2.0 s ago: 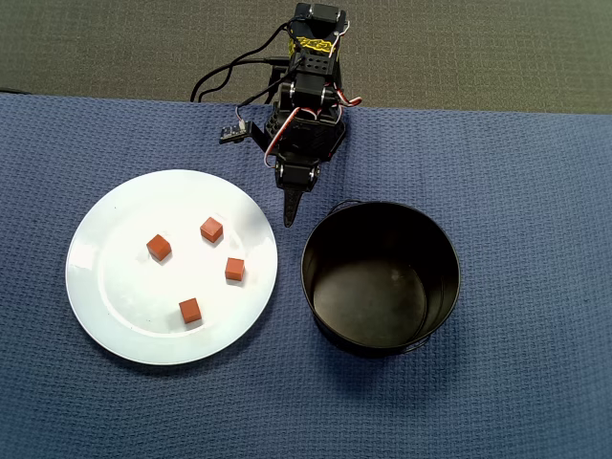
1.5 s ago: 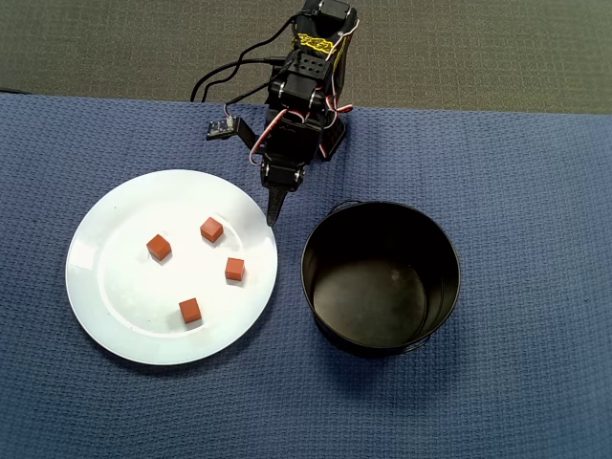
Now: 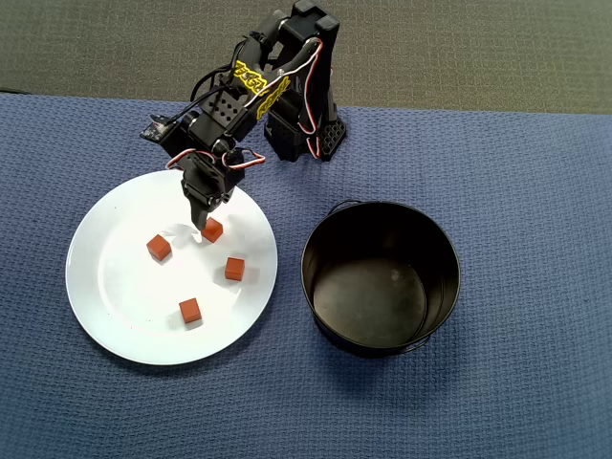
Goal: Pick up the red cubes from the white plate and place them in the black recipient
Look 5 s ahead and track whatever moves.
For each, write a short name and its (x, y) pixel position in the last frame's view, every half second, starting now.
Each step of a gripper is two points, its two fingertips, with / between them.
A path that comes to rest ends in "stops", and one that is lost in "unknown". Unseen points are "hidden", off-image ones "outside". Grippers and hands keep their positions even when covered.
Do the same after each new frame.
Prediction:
red cube: (211, 229) (211, 229) (211, 230) (211, 230) (211, 229) (242, 229) (346, 272) (418, 294) (411, 290) stops
gripper: (225, 206)/(211, 222) (218, 211)/(205, 227) (211, 222)/(199, 238) (212, 225)/(199, 241) (214, 227)/(213, 230) (232, 219)/(230, 221) (342, 270)/(341, 272) (301, 258)/(299, 285) (224, 258)/(224, 285) (225, 258)/(223, 285) (236, 252)/(235, 278)

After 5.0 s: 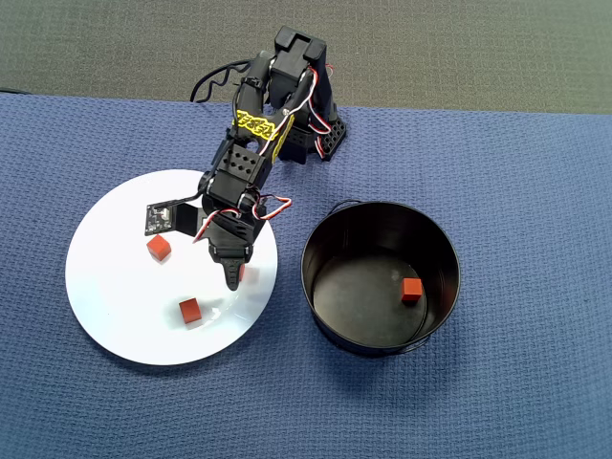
red cube: (234, 269) (234, 270) (261, 264) (287, 259) (316, 258) (358, 276) (400, 294) stops
gripper: (236, 252)/(235, 278) (234, 259)/(233, 280) (236, 261)/(236, 268) (234, 249)/(234, 252) (323, 254)/(324, 257) (305, 252)/(309, 281) (176, 223)/(156, 236) (178, 227)/(160, 238) (165, 236)/(148, 248) (167, 240)/(151, 254) (163, 242)/(150, 257)

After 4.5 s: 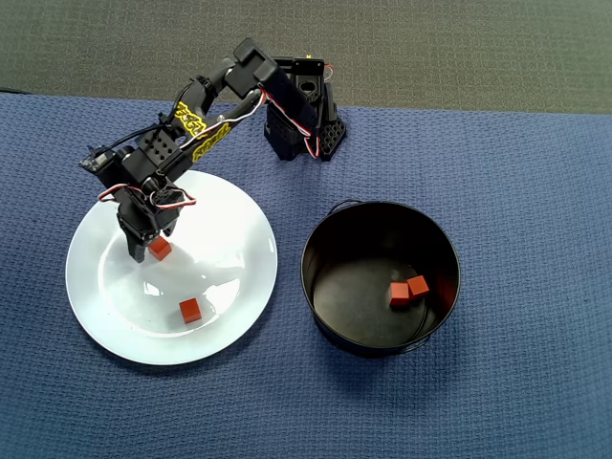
red cube: (159, 248) (160, 248) (161, 248) (173, 231) (305, 253) (355, 282) (363, 294) stops
red cube: (190, 311) (190, 311) (190, 311) (190, 311) (190, 311) (190, 311) (190, 311) (190, 311) (190, 312) (190, 312) (204, 304)
gripper: (167, 240)/(151, 254) (163, 242)/(150, 257) (163, 241)/(161, 244) (164, 226)/(161, 228) (307, 249)/(306, 251) (305, 255)/(303, 280) (199, 260)/(198, 294) (191, 291)/(193, 325) (195, 305)/(202, 336) (190, 305)/(196, 333) (189, 307)/(193, 324)

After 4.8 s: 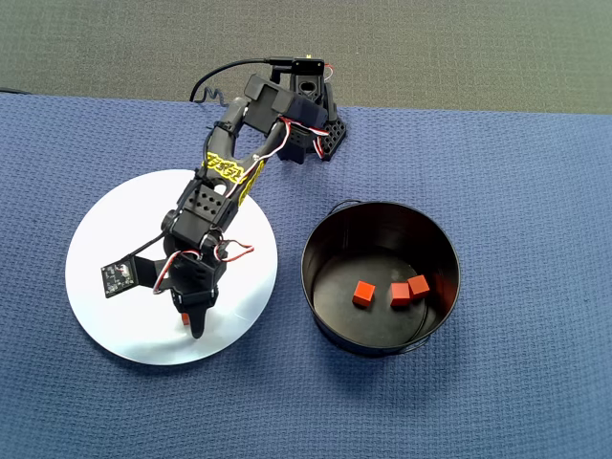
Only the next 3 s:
red cube: (190, 313) (225, 291) (260, 269) (295, 247) (332, 281) (370, 314) (392, 335)
gripper: (190, 306)/(194, 328) (187, 307)/(188, 312) (177, 289)/(177, 292) (285, 249)/(286, 251) (337, 243)/(343, 257) (295, 220)/(295, 227) (295, 220)/(295, 221)

